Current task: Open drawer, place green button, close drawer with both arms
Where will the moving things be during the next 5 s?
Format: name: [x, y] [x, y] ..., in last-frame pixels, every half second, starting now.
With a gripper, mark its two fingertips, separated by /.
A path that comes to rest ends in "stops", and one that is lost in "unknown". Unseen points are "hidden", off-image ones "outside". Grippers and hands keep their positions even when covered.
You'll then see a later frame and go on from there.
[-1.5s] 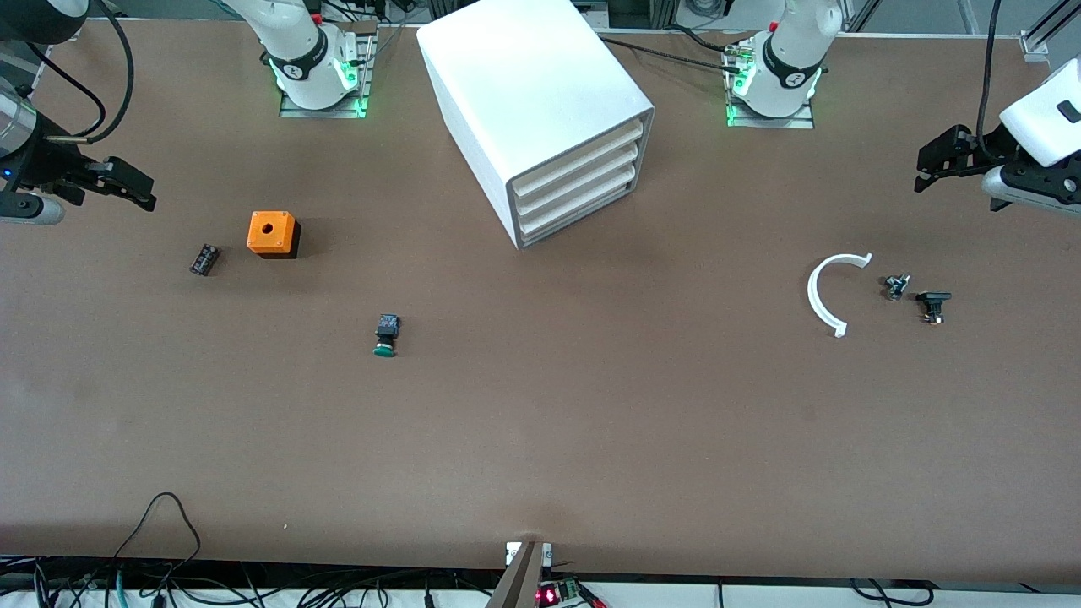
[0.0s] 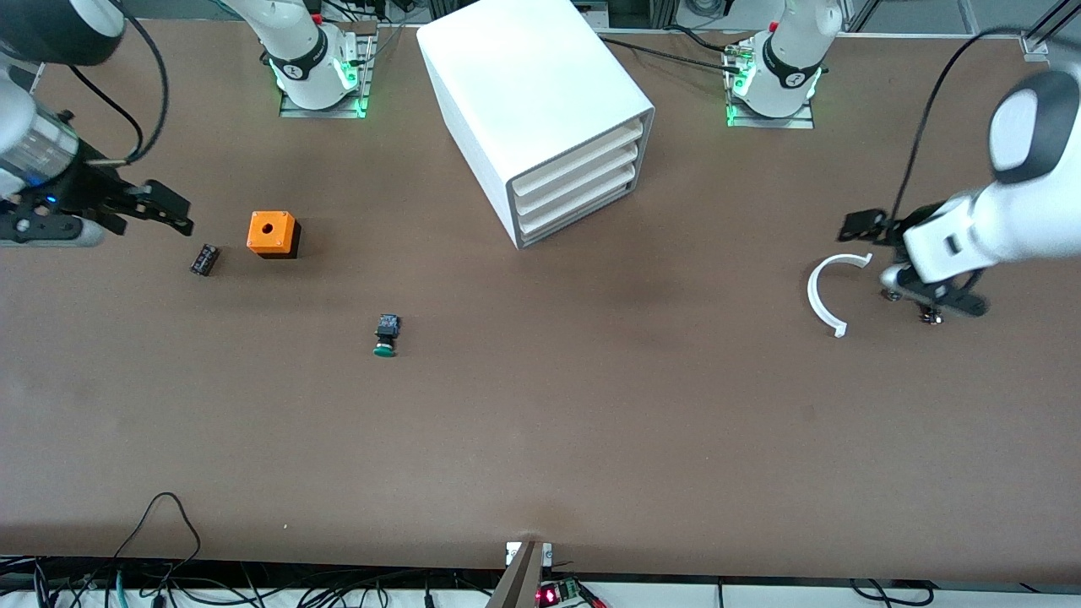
green push button: [387, 334] [387, 334] [387, 334] [387, 334] [387, 334] [387, 334] [387, 334] [396, 331] [407, 327] [428, 319] [496, 289]
white drawer: [549, 174] [549, 174] [549, 174] [549, 174] [549, 174] [574, 198] [604, 232] stops
robot's left gripper: [841, 235]/[892, 255] [714, 244]/[737, 255] [608, 203]/[628, 216] [585, 183]/[605, 195] [585, 182]/[599, 190] [607, 208]/[611, 210] [645, 255]/[652, 260] [725, 294]/[757, 317] [872, 222]/[928, 251] [902, 173]/[972, 183] [902, 179]/[971, 188]
robot's right gripper: [125, 229]/[187, 230] [212, 274]/[268, 270] [294, 300]/[345, 298] [349, 316]/[395, 314] [370, 324]/[414, 323] [355, 328]/[399, 329] [359, 327]/[400, 329] [376, 329]/[394, 330] [368, 343]/[389, 340] [429, 333]/[448, 320] [533, 289]/[542, 267]

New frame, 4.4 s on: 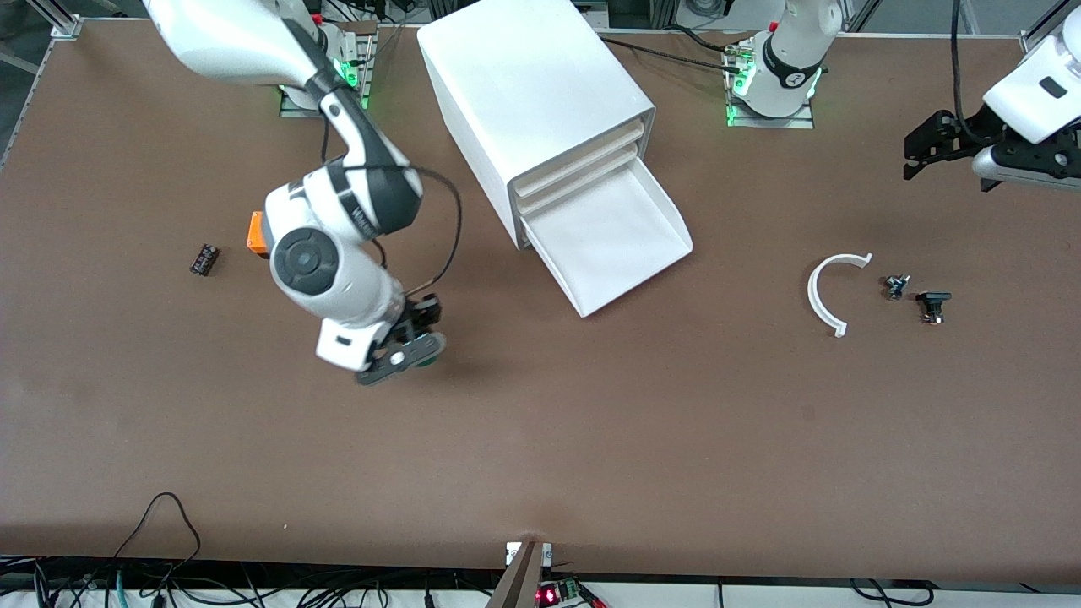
green push button: [416, 324] [484, 295] [552, 265] [604, 243] [606, 243] [608, 243] [608, 243] [608, 243] [591, 223] hidden hidden
white drawer: [606, 235] [606, 235] [606, 235] [606, 235] [606, 235] [606, 235] [606, 235] [606, 235] [587, 214] [557, 182] [549, 174]
robot's left gripper: [906, 174]/[978, 185] [901, 178]/[970, 187] [907, 187]/[975, 194] [920, 220]/[986, 225] [910, 234]/[974, 240] [881, 247]/[940, 253] [773, 291]/[822, 290] [682, 291]/[724, 282] [638, 265]/[678, 254] [595, 207]/[637, 202] [594, 198]/[636, 194]
robot's right gripper: [407, 339]/[427, 329] [519, 298]/[529, 276] [579, 268]/[578, 248] [597, 265]/[592, 247] [600, 261]/[594, 244] [605, 267]/[600, 232] [572, 287]/[584, 246] [438, 327]/[478, 287] [335, 318]/[395, 315] [179, 295]/[237, 320] [61, 252]/[130, 266]

